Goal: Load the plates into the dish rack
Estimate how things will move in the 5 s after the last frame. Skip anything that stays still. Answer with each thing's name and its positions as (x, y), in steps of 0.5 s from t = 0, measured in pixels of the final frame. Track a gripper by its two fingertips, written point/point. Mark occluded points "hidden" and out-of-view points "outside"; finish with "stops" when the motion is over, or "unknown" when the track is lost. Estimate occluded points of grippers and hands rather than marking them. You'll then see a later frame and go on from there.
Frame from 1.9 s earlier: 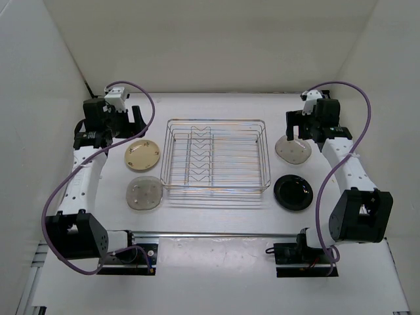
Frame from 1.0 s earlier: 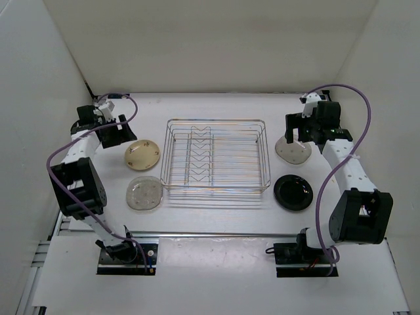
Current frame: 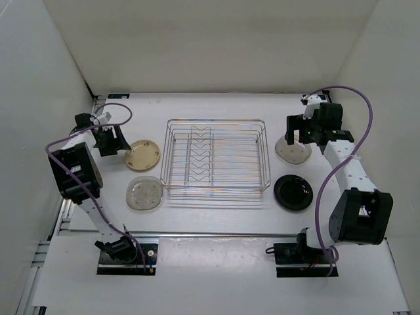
beige patterned plate: (142, 155) (142, 155) (142, 155) (142, 155) (142, 155) (144, 154) (133, 143) (136, 110) (162, 97) (187, 111) (196, 120)
robot's left gripper: (118, 152)/(130, 148) (120, 154)/(131, 150) (123, 153)/(131, 151) (125, 154)/(131, 153) (128, 154)/(130, 153) (130, 154)/(131, 153) (125, 148)/(125, 148) (108, 93)/(108, 93) (161, 86)/(161, 86) (199, 98)/(199, 98) (202, 113)/(202, 113)

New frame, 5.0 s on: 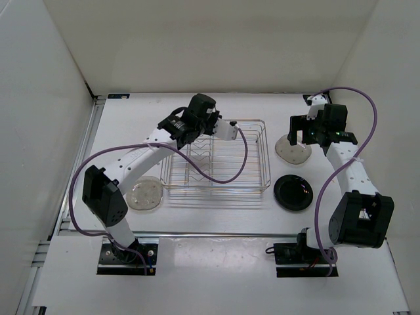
beige patterned plate: (196, 121) (195, 118) (195, 119) (196, 122) (200, 129) (200, 132) stops
robot's left gripper: (202, 114)/(201, 114) (204, 107)/(203, 108) (201, 109)/(201, 109) (202, 111)/(202, 112) (208, 120)/(208, 120) (209, 126)/(209, 126) (208, 127)/(207, 127) (207, 125)/(207, 132) (197, 107)/(199, 116) (120, 106)/(140, 119) (116, 137)/(136, 142)
robot's right gripper: (289, 137)/(310, 133) (289, 137)/(310, 133) (289, 137)/(311, 134) (290, 137)/(311, 134) (290, 137)/(312, 134) (292, 137)/(314, 134) (293, 136)/(315, 134) (295, 136)/(317, 134) (297, 139)/(319, 138) (299, 151)/(318, 153) (303, 149)/(315, 152)

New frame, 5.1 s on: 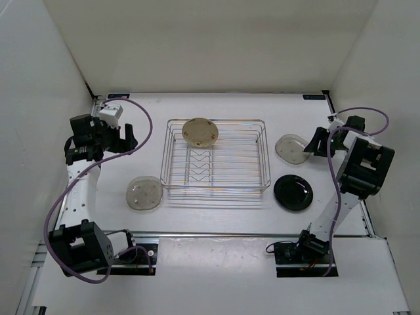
clear glass plate: (293, 149) (293, 149) (293, 149) (293, 148) (311, 129) hidden (218, 89) (207, 119) (203, 121) (197, 120) (198, 119)
robot's left gripper: (117, 137)/(137, 141) (116, 139)/(136, 144) (114, 140)/(134, 144) (114, 142)/(135, 146) (115, 143)/(135, 147) (116, 144)/(136, 148) (118, 144)/(137, 148) stops
robot's right gripper: (305, 150)/(314, 153) (308, 148)/(312, 150) (307, 147)/(309, 148) (307, 150)/(307, 150) (328, 126)/(328, 126) (295, 68)/(295, 68) (225, 82)/(225, 82) (210, 111)/(210, 111) (209, 106)/(209, 106) (201, 108)/(201, 108) (203, 107)/(203, 107)

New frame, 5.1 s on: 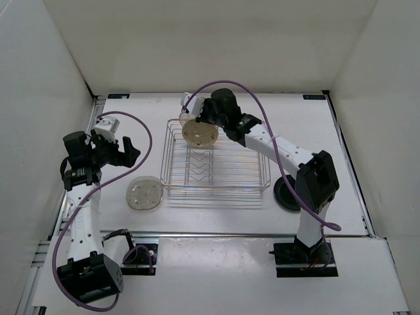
clear glass plate: (198, 119) (199, 117) (200, 124) (198, 133) (198, 139) stops
robot's right gripper: (203, 107)/(203, 107) (205, 105)/(205, 105) (205, 112)/(205, 112) (203, 123)/(203, 123) (199, 127)/(199, 127) (198, 126)/(198, 126) (200, 129)/(200, 129) (202, 129)/(202, 129) (200, 129)/(200, 129) (201, 129)/(201, 128) (201, 133)/(202, 130)

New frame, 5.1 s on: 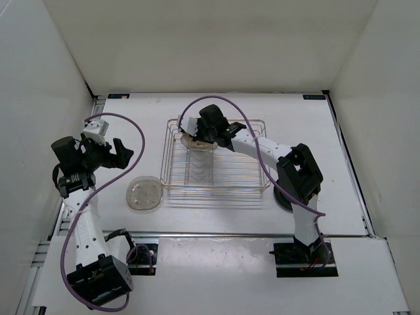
robot's left gripper: (112, 146)/(132, 151) (113, 146)/(132, 151) (112, 146)/(132, 151) (112, 147)/(132, 151) (111, 148)/(130, 152) (119, 159)/(132, 159) (123, 170)/(133, 171) (123, 183)/(132, 185) (126, 191)/(133, 193) (131, 193)/(133, 194) (129, 189)/(129, 189)
robot's right gripper: (202, 135)/(202, 132) (204, 134)/(205, 129) (204, 133)/(206, 127) (204, 128)/(206, 120) (215, 111)/(223, 90) (273, 109)/(295, 94) (274, 134)/(295, 123) (277, 134)/(298, 124) stops

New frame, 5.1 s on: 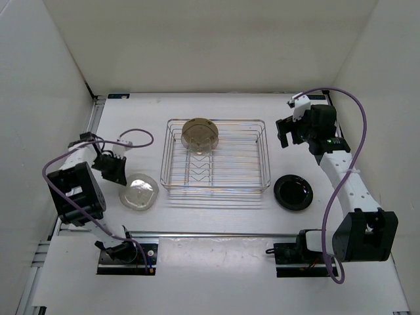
clear glass plate: (138, 192) (117, 112) (162, 113) (190, 128) (199, 136) (199, 137) (199, 139) (200, 142) (199, 145) stops
robot's left gripper: (126, 183)/(126, 183) (97, 99)/(97, 99) (158, 103)/(158, 103) (187, 110)/(187, 110) (200, 118)/(200, 118) (201, 116)/(201, 116) (200, 116)/(200, 116) (204, 123)/(204, 123) (202, 133)/(202, 133) (202, 132)/(202, 136) (199, 130)/(200, 138)
robot's right gripper: (279, 135)/(300, 125) (278, 137)/(299, 127) (278, 137)/(299, 127) (278, 137)/(299, 128) (278, 137)/(299, 128) (279, 137)/(300, 128) (280, 137)/(301, 128) (280, 137)/(301, 128) (282, 137)/(304, 128) (284, 137)/(306, 129) (290, 147)/(311, 138)

